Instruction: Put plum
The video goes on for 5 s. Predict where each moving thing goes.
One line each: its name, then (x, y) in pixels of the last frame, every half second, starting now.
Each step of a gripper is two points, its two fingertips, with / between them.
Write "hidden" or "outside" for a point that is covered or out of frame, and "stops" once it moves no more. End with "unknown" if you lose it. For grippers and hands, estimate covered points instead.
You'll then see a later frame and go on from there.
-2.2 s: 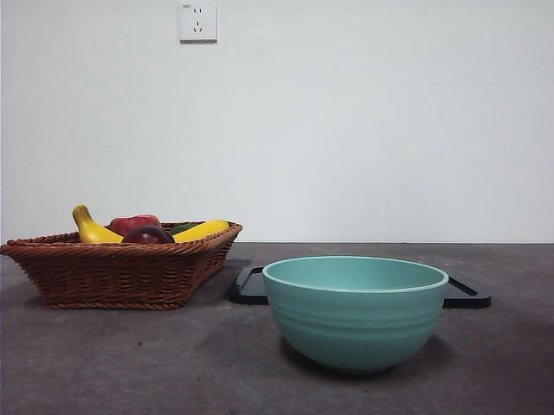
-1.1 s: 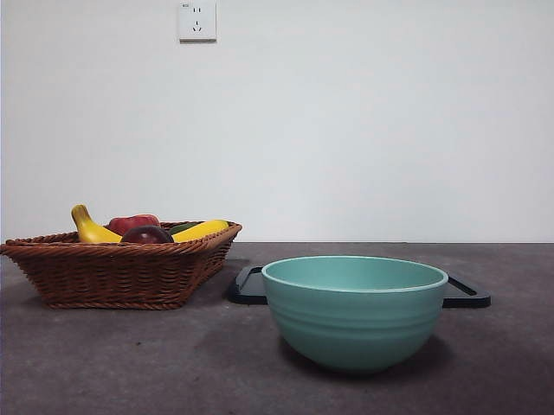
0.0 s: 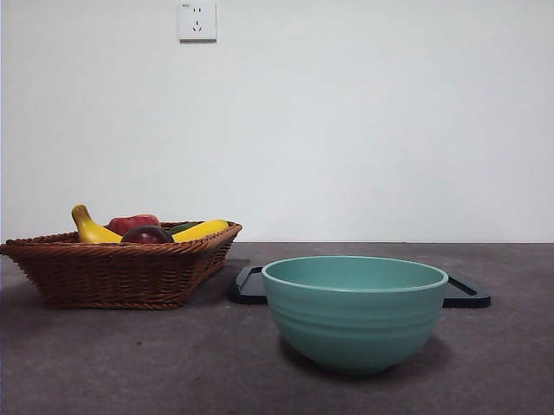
dark purple plum: (147, 249) (147, 249) (147, 249) (147, 249) (147, 249) (147, 244) (171, 194) (248, 88) (346, 247) (336, 302) (343, 301)
left gripper: outside outside (21, 28)/(68, 6) (86, 151)/(144, 136) (118, 230)/(173, 226) (124, 250)/(175, 250) (146, 200)/(198, 199) (211, 105)/(273, 82) (311, 252)/(375, 257) (308, 304)/(374, 311) (266, 188)/(330, 188)

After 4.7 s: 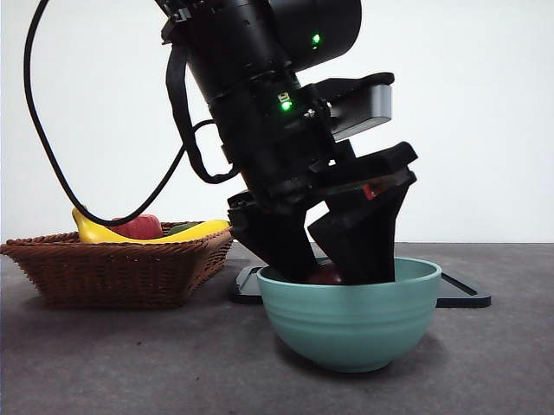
dark purple plum: (339, 302) (345, 301) (349, 301) (349, 301) (349, 301) (349, 301) (344, 291) (332, 196) (342, 250) stops
teal ribbed bowl: (350, 313) (353, 314) (355, 314) (355, 314) (355, 314) (355, 314) (350, 304) (334, 206) (344, 258) stops
left gripper: (312, 305)/(384, 311) (237, 114)/(296, 110) (130, 47)/(176, 9) (71, 100)/(107, 22) (69, 110)/(102, 24) stops
right gripper: outside outside outside outside (515, 72)/(552, 105) (393, 252)/(448, 270) (389, 283)/(411, 286) (372, 196)/(387, 200) (377, 246)/(390, 250) (369, 199)/(405, 207) (446, 26)/(486, 46)

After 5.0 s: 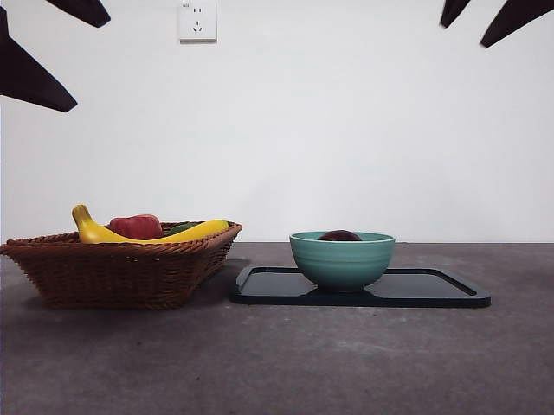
dark purple plum: (339, 252) (339, 252) (339, 252) (339, 252) (339, 252) (339, 252) (339, 252) (339, 252) (338, 245) (323, 189) (216, 94)
left gripper: (73, 107)/(106, 22) (73, 107)/(106, 22) (73, 107)/(106, 22) (108, 83)/(146, 2) (237, 99)/(283, 56) (306, 172)/(353, 155) (320, 221)/(365, 216) (323, 242)/(368, 240) (324, 243)/(362, 246) (305, 180)/(345, 190) (194, 86)/(240, 96)
right gripper: (443, 26)/(484, 45) (500, 35)/(527, 68) (537, 41)/(552, 82) (537, 41)/(552, 82) (537, 41)/(552, 82) (537, 41)/(552, 82) (539, 42)/(552, 84) stops

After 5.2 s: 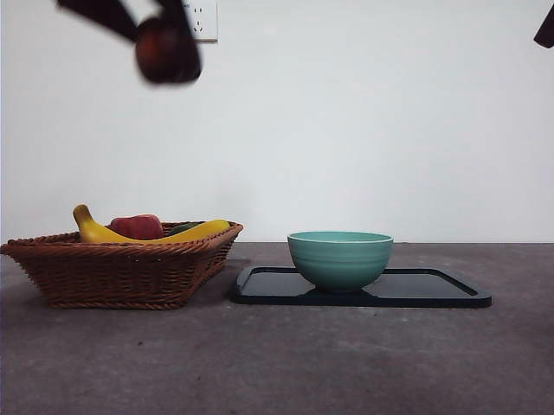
dark purple plum: (168, 52) (131, 199) (141, 247) (145, 250) stops
teal ribbed bowl: (339, 260) (339, 260) (339, 260) (339, 260) (339, 260) (339, 260) (339, 260) (339, 260) (340, 260) (342, 254) (359, 211)
left gripper: (144, 43)/(193, 54) (114, 187)/(157, 195) (125, 242)/(167, 247) (121, 207)/(168, 204) (93, 83)/(138, 55) (34, 41)/(68, 0) stops
right gripper: (540, 44)/(552, 86) (540, 44)/(552, 86) (540, 44)/(552, 86) (538, 43)/(552, 84) (531, 38)/(552, 80) (519, 40)/(547, 81) (478, 49)/(522, 87) (401, 124)/(443, 140) (377, 215)/(410, 224) (380, 240)/(390, 244) (400, 193)/(414, 199)

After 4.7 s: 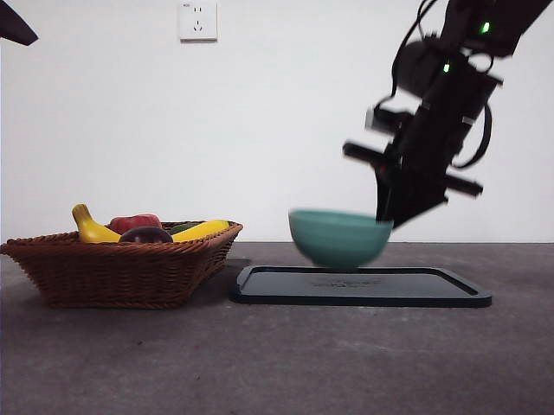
teal ribbed bowl: (340, 239) (367, 199) (382, 192) (356, 296) (354, 314) stops
left gripper: (33, 41)/(66, 0) (33, 41)/(66, 0) (32, 42)/(65, 0) (29, 44)/(62, 0) (29, 45)/(61, 0) (29, 45)/(61, 0) (29, 45)/(61, 0) (29, 45)/(61, 0) (38, 21)/(68, 0) (42, 11)/(71, 0) outside
right gripper: (379, 227)/(388, 231) (410, 178)/(425, 185) (427, 165)/(448, 172) (400, 266)/(418, 269) (392, 258)/(422, 260) (405, 125)/(453, 148) (493, 33)/(523, 79) (533, 29)/(552, 80) (523, 9)/(552, 58) (521, 1)/(552, 50) (521, 1)/(552, 49)

